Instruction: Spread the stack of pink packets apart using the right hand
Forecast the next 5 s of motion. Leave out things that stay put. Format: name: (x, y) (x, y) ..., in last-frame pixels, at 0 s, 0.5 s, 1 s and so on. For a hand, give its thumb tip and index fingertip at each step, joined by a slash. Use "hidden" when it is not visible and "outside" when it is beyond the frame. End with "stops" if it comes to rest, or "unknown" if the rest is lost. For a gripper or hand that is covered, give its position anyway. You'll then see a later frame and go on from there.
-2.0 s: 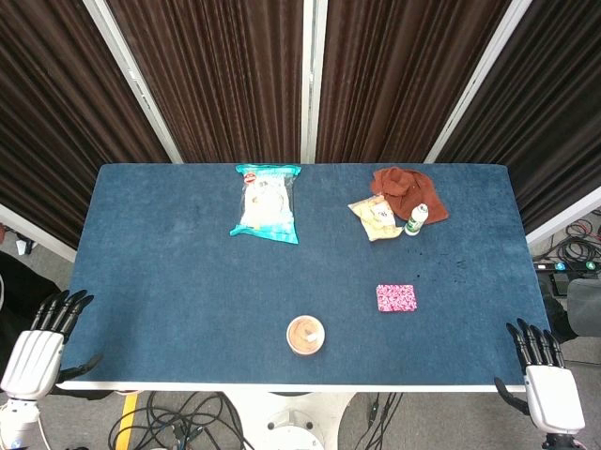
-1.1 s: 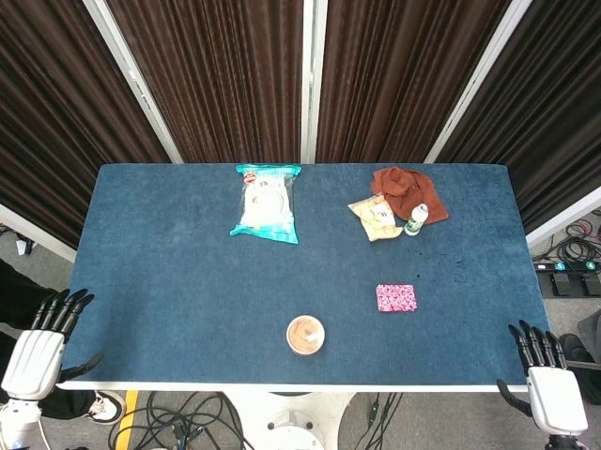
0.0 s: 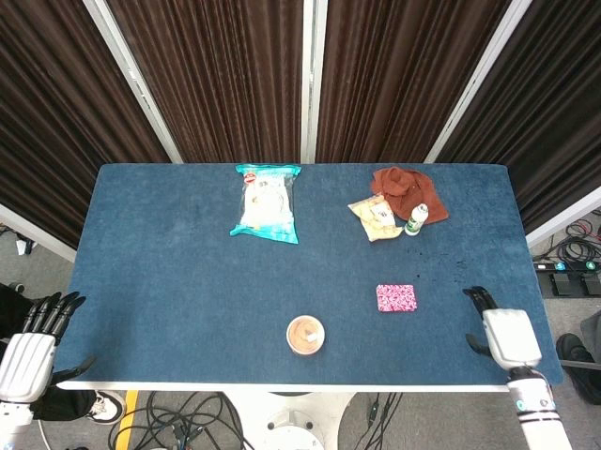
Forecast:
pink patterned packet: (396, 297) (396, 297) (396, 297) (396, 297) (396, 297) (396, 297) (396, 296) (384, 287) (362, 278) (352, 279) (352, 279)
left robot hand: (94, 357)/(85, 298) (92, 356)/(82, 297) (89, 356)/(77, 297) (86, 356)/(73, 298) (84, 357)/(71, 298) (83, 357)/(69, 298) (83, 358)/(69, 299) (82, 358)/(67, 299) (78, 358)/(63, 298) (75, 358)/(55, 301) (77, 360)/(48, 308)
right robot hand: (467, 335)/(464, 290) (424, 313)/(414, 273) (410, 313)/(398, 276) (403, 313)/(391, 278) (400, 312)/(390, 280) (398, 311)/(387, 281) (398, 309)/(388, 280) (389, 301)/(377, 271) (367, 292)/(352, 256) (361, 294)/(341, 248) (384, 300)/(367, 255)

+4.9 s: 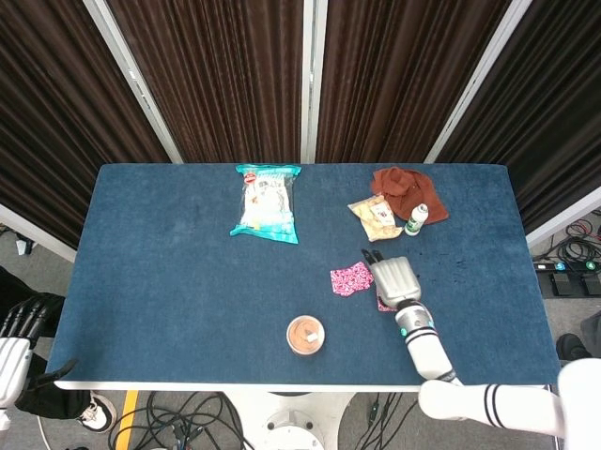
pink patterned packet: (396, 298) (396, 298) (396, 298) (396, 298) (396, 298) (396, 298) (396, 298) (396, 298) (403, 293) (433, 297) (453, 317)
left robot hand: (76, 360)/(47, 307) (79, 361)/(51, 309) (78, 361)/(48, 309) (77, 361)/(47, 309) (77, 361)/(46, 309) (77, 361)/(46, 309) (78, 361)/(46, 309) (77, 361)/(46, 309) (78, 361)/(46, 310) (78, 362)/(60, 304) (82, 364)/(68, 304)
right robot hand: (380, 297)/(362, 250) (401, 313)/(385, 272) (396, 313)/(383, 276) (393, 312)/(382, 279) (393, 312)/(383, 280) (393, 312)/(383, 280) (393, 311)/(383, 279) (393, 311)/(383, 279) (401, 307)/(391, 274) (431, 311)/(422, 277) (450, 332)/(441, 297)

